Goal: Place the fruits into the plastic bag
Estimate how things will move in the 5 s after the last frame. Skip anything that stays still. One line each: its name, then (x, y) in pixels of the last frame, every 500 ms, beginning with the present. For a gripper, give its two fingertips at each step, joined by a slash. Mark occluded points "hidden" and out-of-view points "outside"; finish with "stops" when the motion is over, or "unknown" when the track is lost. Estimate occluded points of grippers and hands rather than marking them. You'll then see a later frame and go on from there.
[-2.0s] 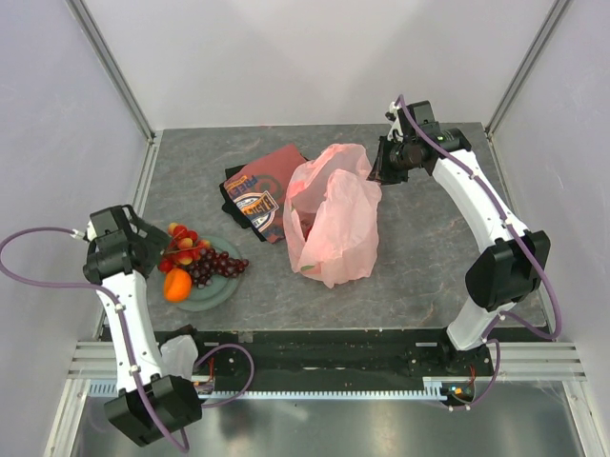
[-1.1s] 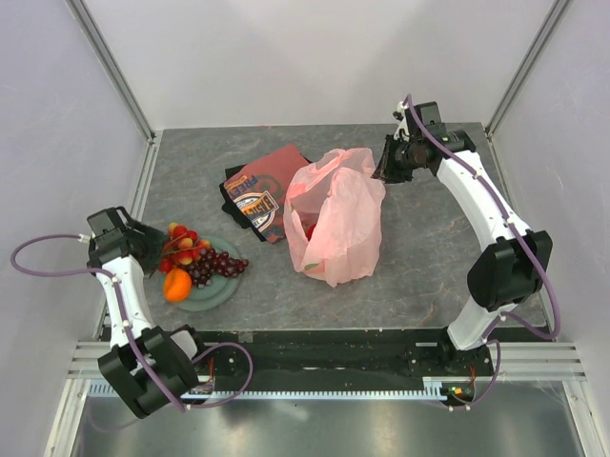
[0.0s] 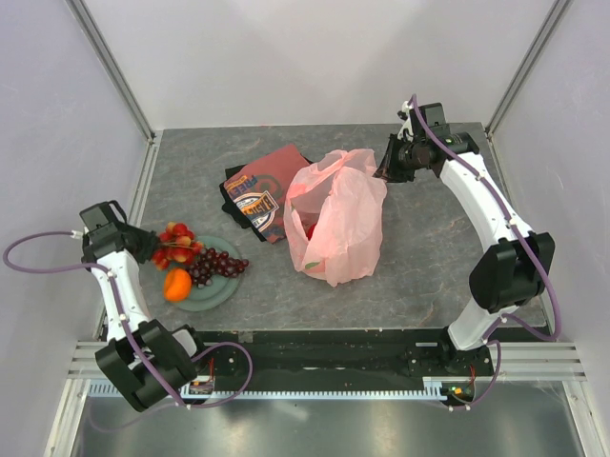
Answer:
pink plastic bag: (335, 218) (335, 218) (336, 218) (337, 220) (337, 220) (333, 220) (339, 224) (340, 228) stops
red-yellow lychee bunch: (177, 245) (175, 216) (277, 170) (345, 149) (342, 169) (316, 178) (328, 225) hidden hidden hidden hidden
robot's left gripper: (156, 245)/(158, 241) (153, 223)/(154, 219) (231, 139)/(234, 138) (316, 130)/(318, 130) (319, 143)/(322, 144) (300, 155)/(303, 156) (345, 205)/(347, 207) (348, 239)/(350, 241) (342, 222)/(359, 236) (328, 179)/(347, 191) (249, 157)/(269, 155)

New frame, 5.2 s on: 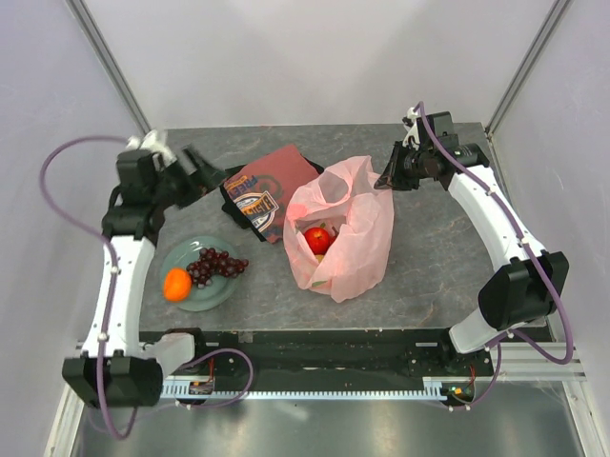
orange: (177, 285) (177, 285) (177, 285) (177, 284) (176, 283) (176, 282) (158, 271) (225, 217) (343, 160) (357, 195) (334, 205)
robot's left gripper: (203, 188)/(225, 174) (156, 277)/(177, 248) (167, 299)/(181, 267) (172, 304)/(183, 272) (171, 299)/(180, 267) (173, 294)/(179, 269) (151, 285)/(159, 259) (176, 223)/(192, 203) (325, 157)/(341, 158) (350, 194)/(363, 196) (322, 203)/(342, 206)

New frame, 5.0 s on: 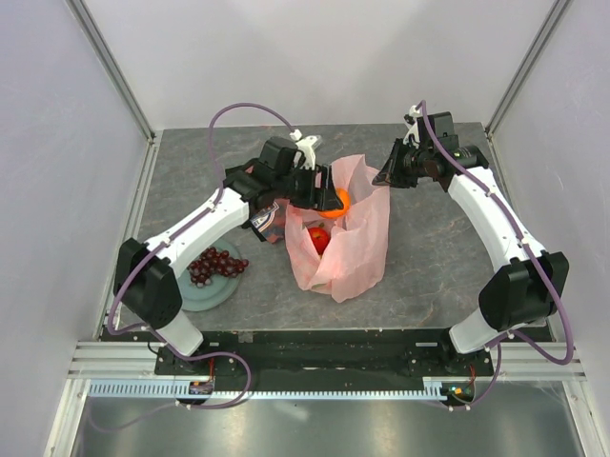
orange: (334, 203) (343, 232) (334, 249) stops
robot's left gripper: (322, 203)/(342, 207) (341, 231)/(359, 244) (330, 243)/(349, 255) (327, 242)/(350, 257) (325, 220)/(350, 236) (289, 186)/(314, 197) (198, 223)/(227, 209) (194, 259)/(212, 246) (200, 251)/(208, 245) (202, 249)/(207, 246) (200, 242)/(202, 240)

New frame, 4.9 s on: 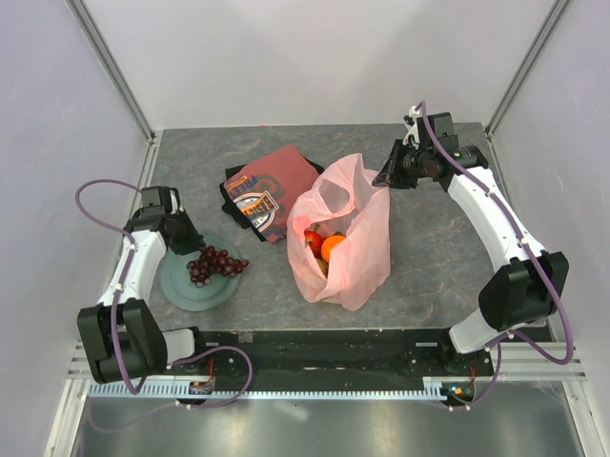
dark red grape bunch: (215, 265) (207, 239) (242, 197) (331, 188) (355, 211) (334, 213) (332, 225) (330, 237) (328, 238) (329, 234) (327, 232)
robot's left gripper: (201, 246)/(204, 244) (199, 219)/(200, 218) (234, 179)/(235, 179) (332, 155)/(332, 156) (354, 186)/(355, 186) (333, 185)/(334, 185) (342, 202)/(343, 202) (347, 220)/(354, 226) (341, 205)/(363, 223) (341, 200)/(362, 218) (332, 198)/(352, 214)

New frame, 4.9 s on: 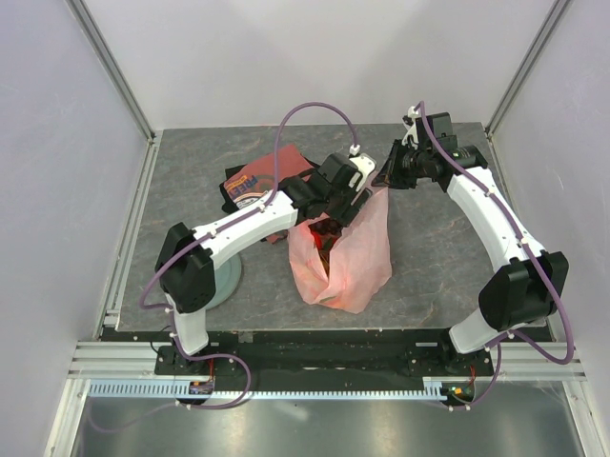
pink plastic bag: (342, 238) (341, 239) (343, 235) (351, 221) (358, 208) (358, 208) (358, 207) (361, 199) (374, 172) (379, 193) (382, 205)
red-yellow lychee bunch: hidden hidden hidden hidden (353, 235) (353, 235) (353, 235) (353, 235) hidden hidden (380, 220)
dark red grape bunch: (327, 231) (328, 236) (331, 235) (340, 220) (347, 208) (347, 208) hidden hidden (359, 190) (364, 198) (366, 205)
round red fruit: (314, 241) (314, 242) (317, 241) (327, 238) (335, 235) (335, 235) (335, 235) (335, 235) hidden hidden hidden
robot's left gripper: (332, 198)/(353, 214) (320, 215)/(339, 232) (312, 212)/(322, 221) (291, 180)/(319, 196) (292, 198)/(321, 205) (309, 195)/(333, 195) (321, 203)/(328, 203) (324, 202)/(324, 202) (337, 168)/(337, 168) (345, 157)/(345, 157) (341, 191)/(348, 186)
robot's right gripper: (374, 183)/(374, 183) (373, 183)/(373, 183) (374, 180)/(374, 180) (354, 127)/(354, 127) (356, 141)/(377, 141) (342, 169)/(368, 156) (348, 215)/(371, 203) (372, 215)/(381, 209) (422, 145)/(422, 145) (444, 163)/(444, 163) (435, 183)/(443, 185)

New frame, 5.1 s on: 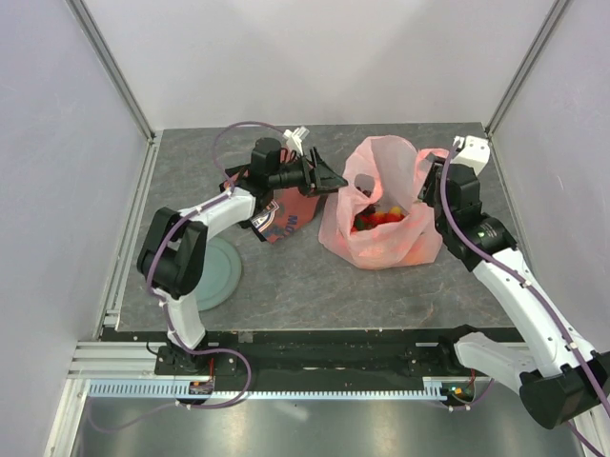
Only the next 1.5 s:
robot's left gripper: (338, 188)/(347, 183) (275, 159)/(295, 150) (203, 154)/(231, 143) (197, 167)/(226, 154)
robot's right gripper: (430, 178)/(446, 182) (434, 142)/(464, 155) (477, 148)/(509, 166) (475, 159)/(507, 176)

